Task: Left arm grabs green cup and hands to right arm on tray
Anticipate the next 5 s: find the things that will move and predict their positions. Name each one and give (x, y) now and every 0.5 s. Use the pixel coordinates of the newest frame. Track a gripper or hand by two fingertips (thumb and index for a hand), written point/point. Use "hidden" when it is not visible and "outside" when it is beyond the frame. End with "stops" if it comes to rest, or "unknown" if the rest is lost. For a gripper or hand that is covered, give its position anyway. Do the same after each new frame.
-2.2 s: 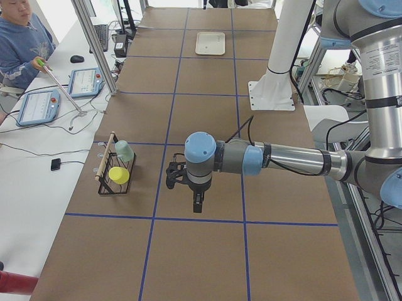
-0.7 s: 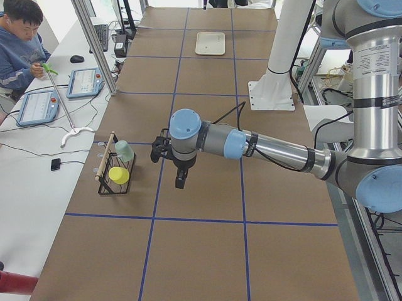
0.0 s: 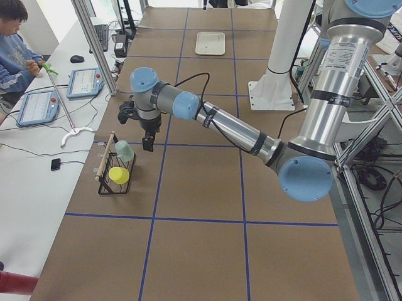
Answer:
pale green cup: (124, 150) (124, 150) (124, 150) (124, 150) (124, 150) (124, 150) (124, 150) (124, 150) (121, 147) (116, 143) (137, 117)
human hand on the left: (35, 61)/(39, 66) (38, 61)/(42, 66) (41, 61)/(44, 65) (50, 52)/(53, 55) (62, 36)/(66, 38) (64, 31)/(69, 33) (63, 31)/(68, 33) (61, 31)/(66, 34) (57, 34)/(62, 37) (52, 39)/(57, 42) (51, 41)/(56, 44)
human hand on the right: (41, 63)/(46, 65) (39, 60)/(44, 63) (37, 58)/(42, 62) outside outside outside outside outside outside (46, 38)/(52, 38) (47, 38)/(53, 39)
robot's left gripper: (152, 151)/(158, 133) (137, 138)/(144, 123) (127, 135)/(134, 121) (123, 143)/(130, 129) (123, 148)/(129, 134) (123, 153)/(129, 140) (122, 153)/(128, 139) (121, 153)/(128, 140) (120, 151)/(125, 142) (112, 140)/(117, 131) (127, 116)/(131, 106)

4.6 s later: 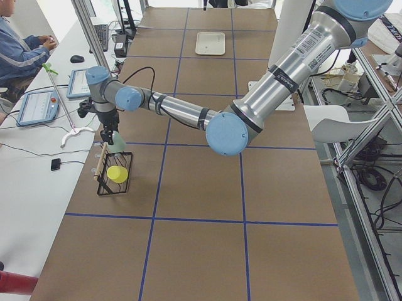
pale green cup: (116, 142) (142, 112) (168, 81) (188, 56) (193, 43) (199, 30) (205, 21) (211, 16) (216, 12) (218, 12) (220, 12)
human hand on the left: (51, 40)/(56, 43) (51, 41)/(56, 44) (51, 43)/(55, 45) (51, 44)/(55, 46) outside outside outside outside (31, 80)/(33, 83) (38, 68)/(41, 71) (45, 56)/(48, 59)
human hand on the right: (46, 38)/(52, 38) (47, 38)/(53, 39) (48, 39)/(54, 40) (48, 39)/(54, 41) outside outside outside outside (34, 49)/(39, 52) (39, 51)/(44, 54) (44, 52)/(50, 56)
robot's left gripper: (113, 136)/(118, 127) (132, 110)/(135, 100) (171, 80)/(170, 71) (191, 58)/(188, 47) (200, 40)/(196, 29) (206, 32)/(201, 20) (213, 27)/(207, 15) (220, 26)/(214, 15) (219, 23)/(212, 12) (222, 22)/(215, 12) (224, 23)/(217, 12)
robot's right gripper: (206, 12)/(206, 7) (205, 13)/(205, 8) (200, 17)/(198, 13) (195, 22)/(194, 21) (195, 21)/(197, 25) (202, 18)/(203, 27) (211, 16)/(212, 29) (214, 15)/(216, 30) (218, 12)/(219, 29) (218, 13)/(219, 29) (219, 16)/(220, 27)

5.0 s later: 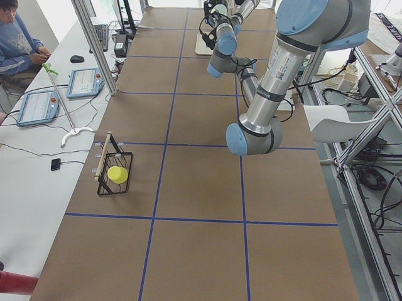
pale green cup: (220, 12) (218, 14) (216, 17) (215, 19) (206, 20) (198, 20) (194, 15) (190, 19) (195, 23) (200, 29) (204, 35)
human hand on the left: (45, 56)/(48, 59) (46, 53)/(49, 56) (46, 50)/(50, 54) (46, 48)/(51, 51) (44, 48)/(50, 52) (42, 48)/(49, 52) (41, 48)/(48, 52) (45, 50)/(51, 53) (46, 50)/(51, 53) (44, 47)/(49, 50) (41, 44)/(47, 46)
human hand on the right: (44, 52)/(50, 56) (44, 50)/(50, 53) (44, 48)/(50, 51) (43, 46)/(50, 49) (42, 46)/(49, 50) (41, 46)/(48, 50) (41, 46)/(49, 51) (35, 47)/(42, 51) (31, 49)/(36, 53) (33, 48)/(38, 51) (35, 46)/(40, 49)
robot's left gripper: (224, 23)/(217, 12) (224, 24)/(217, 14) (223, 31)/(215, 16) (212, 49)/(205, 33) (192, 89)/(190, 71) (176, 126)/(177, 108) (177, 151)/(182, 136) (184, 162)/(188, 145) stops
robot's right gripper: (219, 16)/(220, 27) (219, 20)/(220, 23) (218, 22)/(219, 23) (214, 29)/(214, 29) (209, 30)/(209, 30) (197, 22)/(197, 22) (195, 17)/(195, 17) (192, 21)/(192, 21) (199, 23)/(199, 22) (204, 29)/(204, 28) (206, 34)/(206, 34)

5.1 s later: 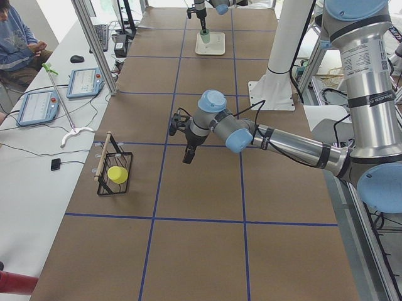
human hand on the left: (41, 43)/(46, 45) (29, 46)/(33, 49) (16, 50)/(20, 53) (31, 55)/(36, 58) (37, 54)/(40, 55) (28, 46)/(27, 44) (19, 38)/(15, 33) (28, 44)/(24, 42) (45, 56)/(43, 61) (49, 62)/(50, 69) (47, 62)/(49, 69)
human hand on the right: (36, 46)/(41, 49) (26, 46)/(29, 51) (16, 46)/(17, 54) (26, 49)/(28, 56) (33, 51)/(36, 57) outside outside outside outside outside outside
robot's left gripper: (185, 161)/(189, 144) (184, 160)/(189, 143) (186, 160)/(190, 143) (195, 172)/(199, 152) (205, 201)/(209, 180) (197, 207)/(199, 185) (179, 202)/(182, 181) (184, 203)/(187, 181) stops
robot's right gripper: (206, 35)/(206, 35) (205, 36)/(204, 32) (201, 18)/(201, 13) (204, 5)/(205, 0) (210, 2)/outside (210, 2)/outside (207, 5)/outside (205, 6)/outside (206, 7)/(206, 2) (209, 9)/(209, 4) (209, 9)/(210, 4)

